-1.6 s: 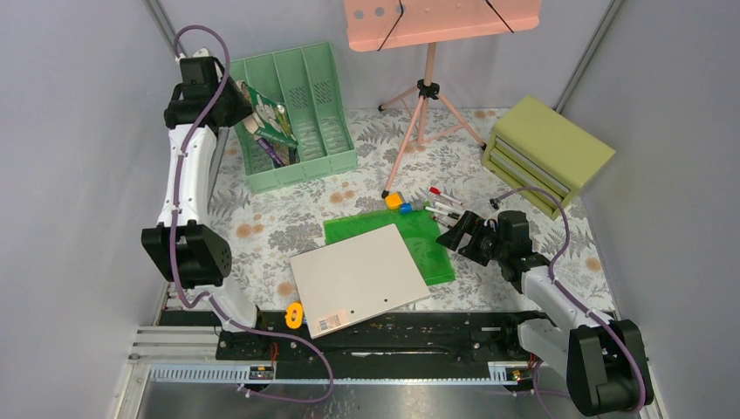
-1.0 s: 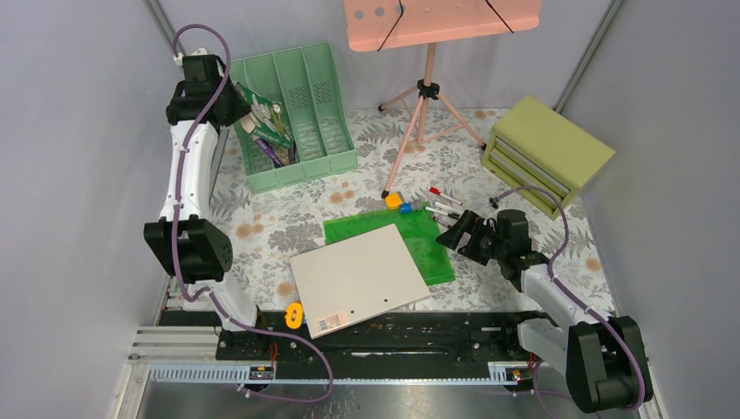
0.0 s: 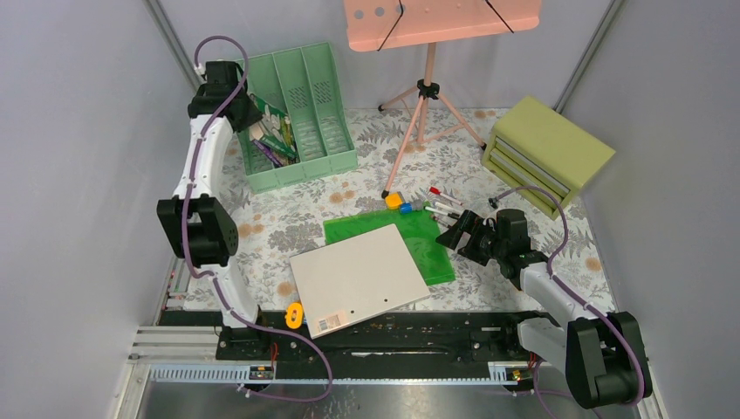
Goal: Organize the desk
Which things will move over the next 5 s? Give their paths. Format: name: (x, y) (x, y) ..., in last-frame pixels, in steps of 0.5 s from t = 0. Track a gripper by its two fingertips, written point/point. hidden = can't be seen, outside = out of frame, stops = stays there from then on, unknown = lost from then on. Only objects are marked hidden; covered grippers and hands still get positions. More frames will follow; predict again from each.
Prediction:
robot's left gripper: (250, 122)/(256, 118) (237, 122)/(262, 107) (238, 136)/(262, 120) (264, 162)/(281, 151) (274, 159)/(277, 157) (263, 157)/(281, 148) (265, 166)/(281, 159) (271, 153)/(277, 150) (269, 145)/(275, 143) (269, 140)/(275, 137) (268, 136)/(283, 129)

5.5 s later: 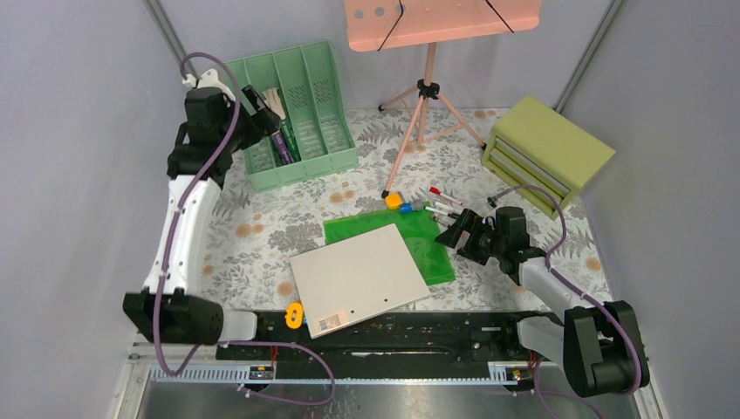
robot's left gripper: (251, 131)/(277, 117) (248, 188)/(278, 175) (265, 219)/(293, 208) (271, 235)/(299, 222) (278, 255)/(305, 237) (275, 278)/(301, 256) (279, 282)/(303, 259) (287, 283)/(307, 261) (295, 274)/(309, 258) (300, 260)/(307, 252) (295, 257)/(301, 252)
robot's right gripper: (437, 238)/(457, 250) (437, 236)/(457, 248) (437, 237)/(457, 248) (435, 237)/(455, 249) (420, 244)/(442, 254) (414, 261)/(437, 271) (412, 261)/(434, 270) (408, 262)/(430, 273) (404, 266)/(423, 278) stops

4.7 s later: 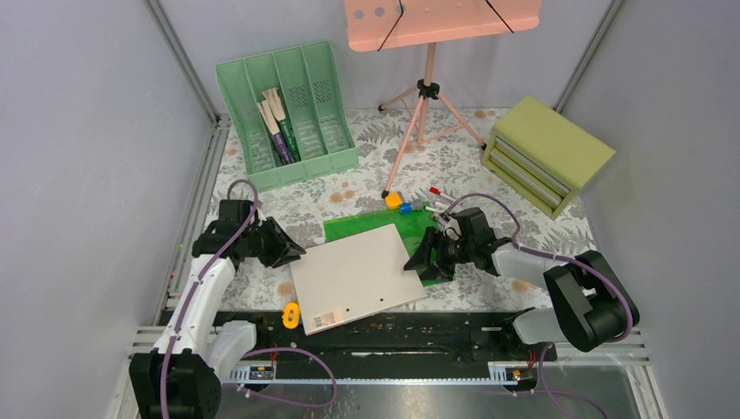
white ring binder: (355, 278) (355, 278) (355, 278) (354, 277) (353, 275) (353, 274) (353, 274) (354, 274) (359, 265) (364, 254) (372, 244)
robot's left gripper: (300, 255)/(304, 251) (285, 269)/(300, 257) (283, 279)/(306, 263) (294, 278)/(315, 263) (304, 273)/(320, 259) (305, 263)/(322, 250) (290, 277)/(310, 262) (295, 281)/(311, 269) (302, 277)/(310, 271) (303, 277)/(312, 271) (296, 243)/(309, 236)
robot's right gripper: (404, 267)/(418, 277) (403, 267)/(420, 277) (402, 281)/(421, 292) (399, 280)/(417, 290) (399, 279)/(416, 288) (399, 280)/(416, 288) (399, 280)/(416, 288) (400, 280)/(416, 289) (395, 271)/(408, 278) (395, 264)/(396, 265) (401, 251)/(401, 251)

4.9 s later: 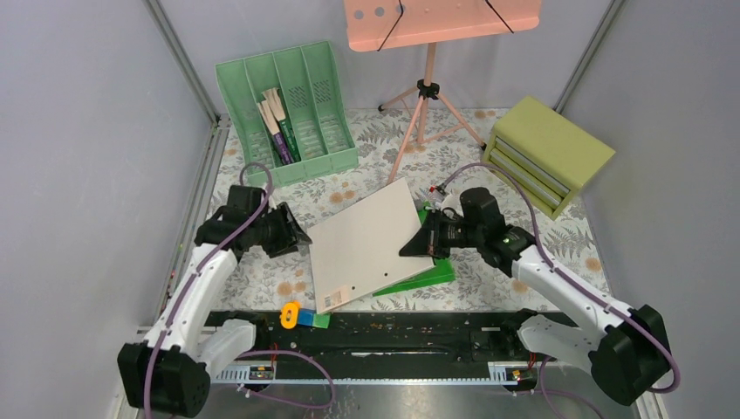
white ring binder: (369, 245) (394, 229) (417, 230) (410, 248) (399, 259) (389, 269) (388, 280) (385, 286) (387, 276) (398, 250) (399, 234)
robot's left gripper: (298, 247)/(310, 241) (274, 214)/(298, 207) (272, 203)/(299, 201) (286, 213)/(312, 213) (296, 222)/(320, 223) (307, 229)/(329, 232) (323, 249)/(343, 254) (332, 263)/(351, 269) (321, 257)/(345, 264) (285, 243)/(318, 243) (306, 264)/(336, 259)
robot's right gripper: (400, 253)/(400, 253) (425, 247)/(425, 247) (445, 251)/(445, 251) (440, 266)/(440, 266) (432, 274)/(432, 274) (429, 280)/(429, 280) (428, 286)/(428, 286) (426, 290)/(426, 290) (426, 287)/(426, 287) (433, 266)/(433, 266) (431, 249)/(431, 249)

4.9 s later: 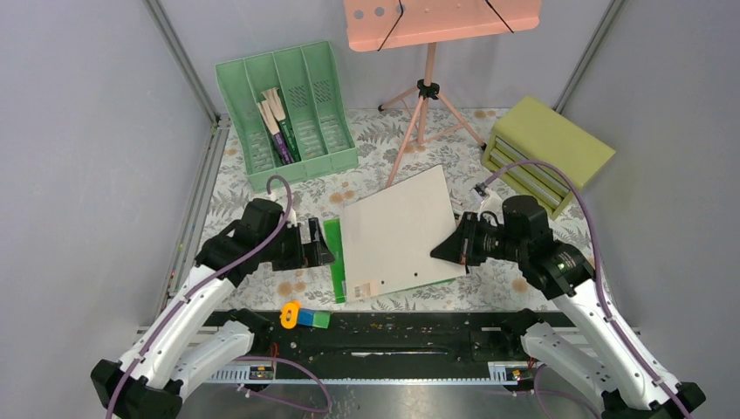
white ring binder: (400, 235) (395, 228) (390, 221) (386, 217) (382, 213) (374, 213) (342, 223) (329, 218) (318, 210) (307, 194) (297, 171)
robot's left gripper: (305, 263)/(334, 259) (314, 266)/(339, 259) (330, 254)/(343, 247) (334, 243)/(338, 240) (338, 238)/(338, 238) (334, 235)/(334, 235) (314, 246)/(315, 246) (304, 240)/(305, 240) (296, 234)/(297, 234) (292, 204)/(293, 204) (288, 187)/(289, 187)
robot's right gripper: (432, 252)/(432, 252) (433, 242)/(433, 242) (428, 239)/(428, 239) (429, 236)/(429, 236) (428, 236)/(428, 236) (426, 238)/(432, 244) (439, 255)/(459, 262) (443, 264)/(468, 273) (446, 258)/(475, 265) (442, 246)/(471, 252) (439, 242)/(467, 248)

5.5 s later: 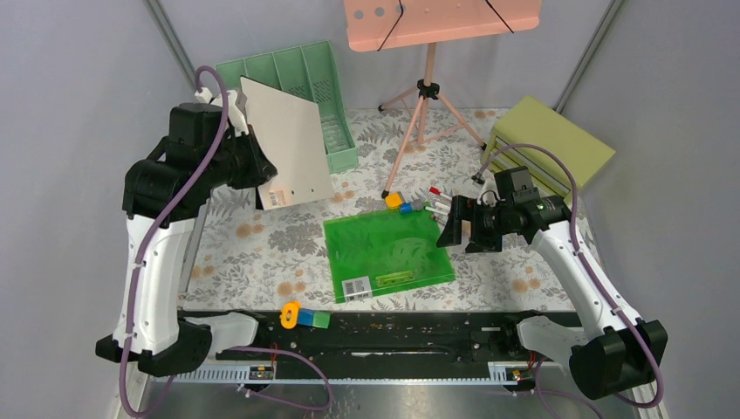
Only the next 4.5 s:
white ring binder: (286, 146) (284, 119) (273, 100) (283, 100) (288, 104) (290, 110) (290, 111) (289, 112) (287, 110) (286, 106)
robot's left gripper: (274, 169)/(275, 169) (277, 142)/(278, 142) (266, 119)/(267, 119) (276, 116)/(277, 116) (279, 117)/(280, 117) (270, 122)/(299, 114) (257, 147)/(292, 137) (272, 152)/(287, 146) (278, 144)/(281, 143) (278, 137)/(282, 136)

